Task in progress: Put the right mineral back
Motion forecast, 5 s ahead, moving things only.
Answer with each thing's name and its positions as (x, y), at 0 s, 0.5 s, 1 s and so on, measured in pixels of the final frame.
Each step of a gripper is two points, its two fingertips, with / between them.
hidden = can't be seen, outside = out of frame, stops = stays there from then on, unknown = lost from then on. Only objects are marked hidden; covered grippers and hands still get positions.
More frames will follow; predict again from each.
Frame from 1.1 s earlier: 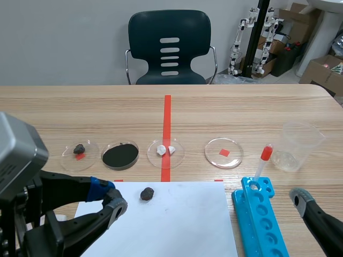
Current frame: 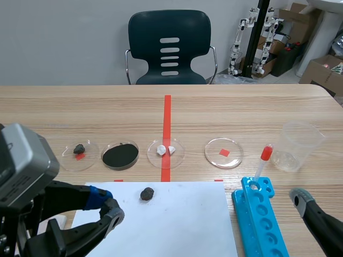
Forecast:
dark gray mineral rock: (110, 209) (150, 217) (181, 199) hidden hidden hidden (191, 197) stops
robot's left gripper: (108, 202)/(114, 211) (150, 209)/(157, 218) (181, 190)/(188, 197) (194, 182)/(200, 185) (193, 185)/(199, 188) (189, 191)/(195, 193) (184, 189)/(199, 194) (177, 184)/(208, 194) (170, 179)/(210, 191) (164, 162)/(205, 175) (165, 160)/(207, 173)

